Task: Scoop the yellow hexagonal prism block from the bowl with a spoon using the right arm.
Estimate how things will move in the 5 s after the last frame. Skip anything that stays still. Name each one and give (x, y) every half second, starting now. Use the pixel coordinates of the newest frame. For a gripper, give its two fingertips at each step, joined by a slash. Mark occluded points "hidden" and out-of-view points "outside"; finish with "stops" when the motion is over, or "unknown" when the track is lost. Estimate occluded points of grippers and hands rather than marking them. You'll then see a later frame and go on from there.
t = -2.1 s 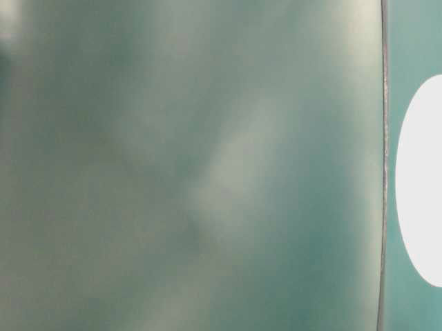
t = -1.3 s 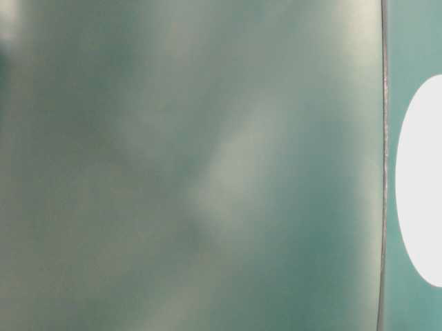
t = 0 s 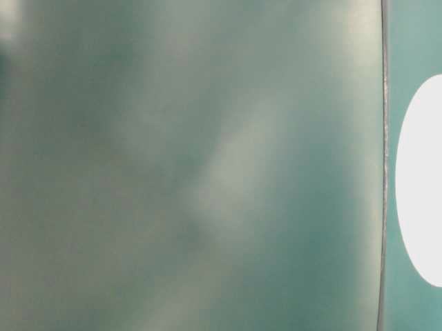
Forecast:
red plastic spoon: hidden hidden hidden hidden hidden hidden hidden hidden hidden (410, 28) (402, 41)
robot's right gripper: outside outside outside outside outside outside outside outside outside outside outside/(309, 13)

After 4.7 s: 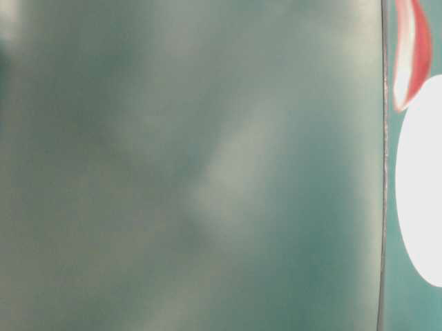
red plastic spoon: (410, 28) (397, 49) (384, 71) (387, 86) (401, 97) (416, 107) (422, 113) (426, 120) (430, 134) (434, 138) (439, 128)
robot's right gripper: outside (306, 7)/(311, 23) (299, 48)/(312, 53) (331, 85)/(338, 77) (343, 97)/(347, 87) (376, 114)/(376, 102) (383, 114)/(381, 102) (396, 126)/(393, 114) (398, 150)/(393, 136) (408, 160)/(400, 146) (425, 150)/(414, 138)

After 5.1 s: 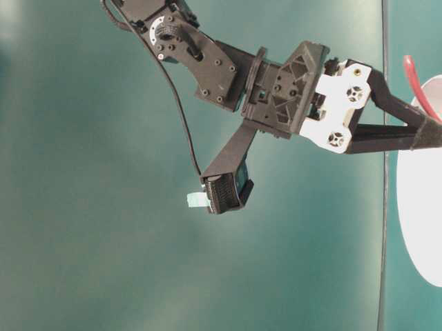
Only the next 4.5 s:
red plastic spoon: (440, 124) (440, 129) (440, 129) (440, 129) (436, 133) (411, 157) (284, 143) (237, 134) (237, 135) (229, 143)
yellow hexagonal block: hidden hidden hidden hidden hidden (432, 217) (294, 200) (248, 190) (247, 190) (239, 199)
robot's right gripper: (427, 151)/(416, 138) (425, 158)/(415, 145) (425, 158)/(413, 145) (425, 158)/(414, 145) (425, 158)/(413, 145) (376, 162)/(370, 149) (244, 133)/(254, 126) (198, 120)/(213, 116) (197, 121)/(212, 116) (190, 129)/(205, 125)

